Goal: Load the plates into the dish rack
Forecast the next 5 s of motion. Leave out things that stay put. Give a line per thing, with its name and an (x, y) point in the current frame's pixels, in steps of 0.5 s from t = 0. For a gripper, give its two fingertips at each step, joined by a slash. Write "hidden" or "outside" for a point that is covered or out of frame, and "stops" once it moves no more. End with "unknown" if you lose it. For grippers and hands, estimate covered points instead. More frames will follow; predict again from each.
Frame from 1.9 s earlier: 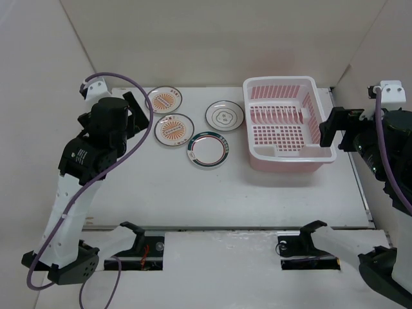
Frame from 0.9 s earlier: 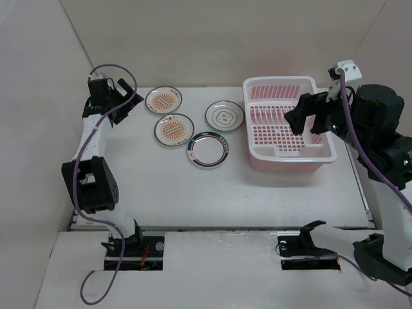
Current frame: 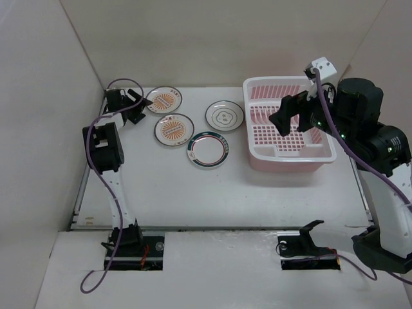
orange sunburst plate: (164, 100) (164, 100) (166, 101) (163, 73) (165, 78) (170, 97) (176, 102) (179, 107) (250, 64) (260, 93) (259, 101)
robot's left gripper: (145, 114)/(151, 102) (149, 107)/(152, 101) (152, 108)/(152, 107) (151, 83)/(152, 82) (146, 89)/(146, 88) (155, 109)/(155, 108) (162, 108)/(162, 106) (159, 105)/(164, 89) (154, 100)/(167, 81) (159, 113)/(173, 97) (158, 116)/(173, 100)
robot's right gripper: (270, 116)/(295, 103) (267, 115)/(292, 103) (264, 113)/(288, 101) (248, 124)/(271, 109) (206, 120)/(218, 97) (187, 119)/(195, 95) (187, 115)/(189, 109) (185, 118)/(185, 117) (239, 80)/(240, 79) (259, 94)/(260, 94) (258, 99)/(258, 99)

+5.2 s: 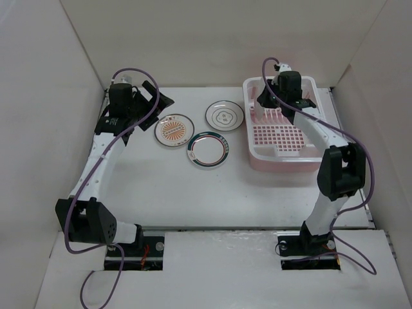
orange sunburst plate: (174, 129) (174, 129) (174, 129) (174, 129) (174, 129) (174, 129) (174, 129) (177, 123) (171, 117) (164, 111) (167, 109)
robot's left gripper: (158, 117)/(173, 101) (157, 119)/(172, 103) (157, 120)/(172, 103) (156, 123)/(171, 106) (155, 129)/(169, 113) (155, 153)/(168, 137) (159, 146)/(166, 131) (162, 136)/(162, 135) (157, 130)/(157, 129) (149, 120)/(150, 119) (152, 115)/(153, 113)
robot's right gripper: (258, 99)/(259, 99) (259, 97)/(259, 97) (260, 103)/(260, 103) (255, 104)/(266, 104) (256, 94)/(276, 95) (258, 76)/(277, 74) (254, 77)/(272, 74) (257, 72)/(276, 68) (245, 78)/(265, 70) (194, 126)/(203, 103) (181, 133)/(187, 111)

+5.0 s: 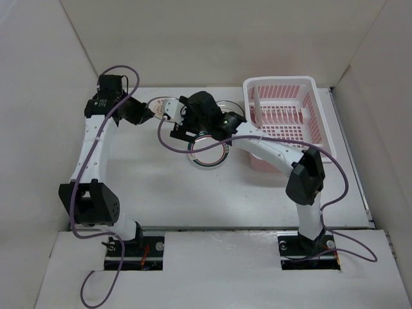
orange sunburst plate: (167, 109) (168, 108) (193, 97) (246, 80) (277, 88) (275, 97) (272, 100) (270, 104) stops
robot's left gripper: (152, 115)/(153, 113) (152, 113)/(153, 111) (148, 111)/(158, 89) (143, 135)/(156, 116) (154, 140)/(169, 125) (153, 140)/(169, 126) (153, 140)/(169, 125) (153, 140)/(169, 125) (154, 140)/(170, 125) (172, 150)/(186, 138) (187, 147)/(196, 139)
robot's right gripper: (181, 133)/(187, 111) (179, 123)/(179, 121) (183, 122)/(183, 122) (276, 63)/(276, 63) (274, 98)/(275, 98) (273, 103)/(274, 103) (271, 105)/(272, 105) (271, 110)/(272, 110) (265, 106)/(284, 105) (282, 67)/(304, 64) (276, 64)/(296, 57)

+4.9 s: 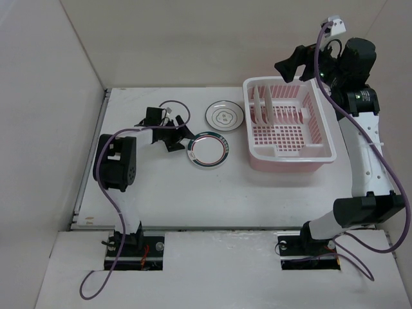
green-rimmed white plate: (208, 149) (214, 147) (205, 142) (184, 124) (187, 124) (185, 124) (231, 87) (286, 75) (285, 93) (283, 99) (282, 104)
robot's left gripper: (185, 147)/(195, 139) (196, 146)/(196, 146) (186, 140)/(187, 139) (166, 127)/(167, 126) (171, 125)/(171, 124) (170, 122)/(171, 121) (162, 121)/(171, 100) (163, 137)/(175, 120) stops
robot's right gripper: (276, 64)/(297, 56) (274, 65)/(295, 57) (237, 84)/(256, 67) (205, 133)/(213, 109) (189, 144)/(194, 124) (191, 131)/(191, 130) (224, 103)/(225, 101) (291, 74)/(293, 73) (280, 95)/(282, 95) (281, 98)/(282, 98) (278, 102)/(285, 102)

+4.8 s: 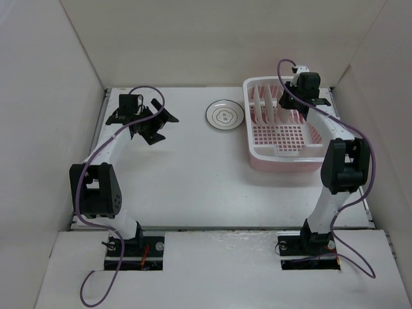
white plate with thin dark rings: (225, 115) (225, 115) (225, 115) (225, 115) (225, 115) (226, 113) (202, 112) (190, 121) (190, 120) (189, 119) (246, 75)
robot's left gripper: (165, 137)/(178, 120) (165, 136)/(178, 120) (182, 132)/(194, 118) (195, 122)/(204, 110) (206, 117)/(212, 109) (209, 117)/(210, 116) (184, 118)/(184, 117) (172, 124)/(173, 123) (172, 122)/(173, 121) (167, 120)/(174, 109) (156, 113)/(168, 95)
robot's right gripper: (280, 102)/(282, 102) (278, 96)/(295, 97) (299, 63)/(323, 65) (290, 59)/(312, 56) (283, 57)/(305, 53) (282, 55)/(303, 50) (242, 76)/(262, 63) (196, 134)/(202, 112) (194, 134)/(198, 118) (193, 129)/(194, 129) (226, 94)/(226, 94)

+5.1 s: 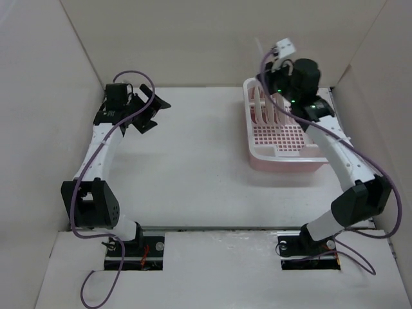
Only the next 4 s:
white plate with thin dark rings: (263, 62) (297, 73) (296, 89) (295, 100) (296, 101) (297, 104) stops
robot's left gripper: (157, 122)/(170, 105) (161, 127)/(174, 111) (162, 130)/(176, 115) (162, 128)/(176, 114) (162, 129)/(176, 114) (162, 130)/(177, 115) (160, 127)/(175, 113) (141, 97)/(161, 82) (126, 106)/(147, 91)
robot's right gripper: (257, 75)/(258, 75) (295, 81)/(296, 81) (299, 93)/(299, 93) (294, 102)/(295, 102) (296, 102)/(296, 102) (294, 103)/(301, 102) (298, 79)/(320, 78) (319, 61)/(347, 60) (336, 89)/(371, 88)

